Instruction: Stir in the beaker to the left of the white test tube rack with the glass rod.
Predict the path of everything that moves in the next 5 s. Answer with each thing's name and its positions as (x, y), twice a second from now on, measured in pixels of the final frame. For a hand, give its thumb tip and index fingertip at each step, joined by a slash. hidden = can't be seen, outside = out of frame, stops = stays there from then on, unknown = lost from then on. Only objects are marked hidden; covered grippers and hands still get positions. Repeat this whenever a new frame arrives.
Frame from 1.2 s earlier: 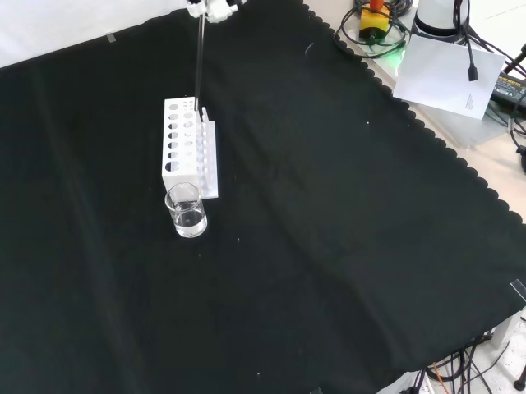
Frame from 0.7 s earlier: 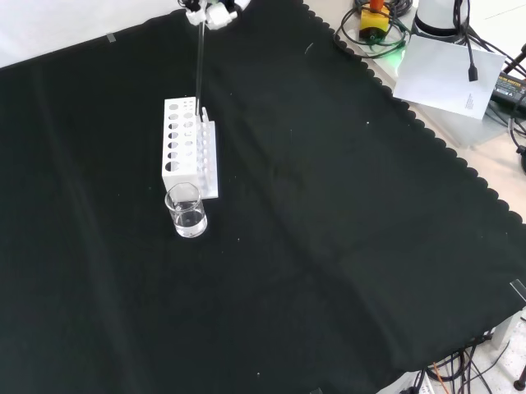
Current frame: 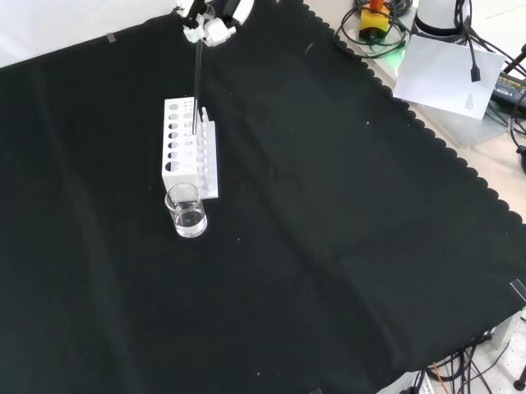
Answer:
glass rod: (198, 75) (193, 92) (190, 113) (182, 128) (181, 159) (180, 175) (175, 175) (176, 169) (188, 176) (183, 173) (178, 162)
white five-fingered robot hand: (207, 39)/(193, 35) (204, 53)/(189, 50) (198, 75)/(184, 74) (188, 91)/(174, 91) (185, 125)/(171, 127) (182, 144)/(169, 147) (177, 144)/(163, 148) (177, 137)/(164, 141) (192, 144)/(178, 148) (186, 139)/(172, 143) (181, 128)/(168, 131)

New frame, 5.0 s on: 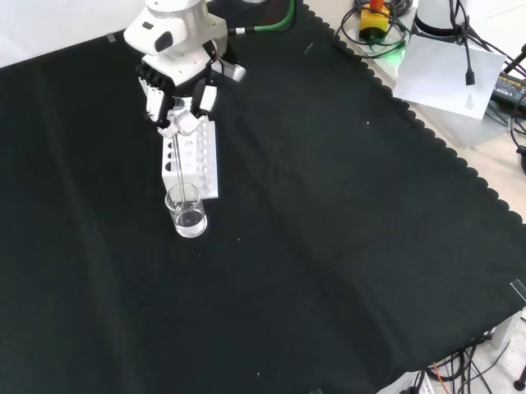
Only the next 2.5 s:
glass rod: (178, 162) (177, 163) (176, 164) (181, 166) (183, 173) (174, 177)
white five-fingered robot hand: (181, 128)/(168, 131) (179, 129)/(165, 133) (177, 131)/(163, 134) (181, 134)/(168, 137) (184, 141)/(170, 144) (174, 144)/(161, 148)

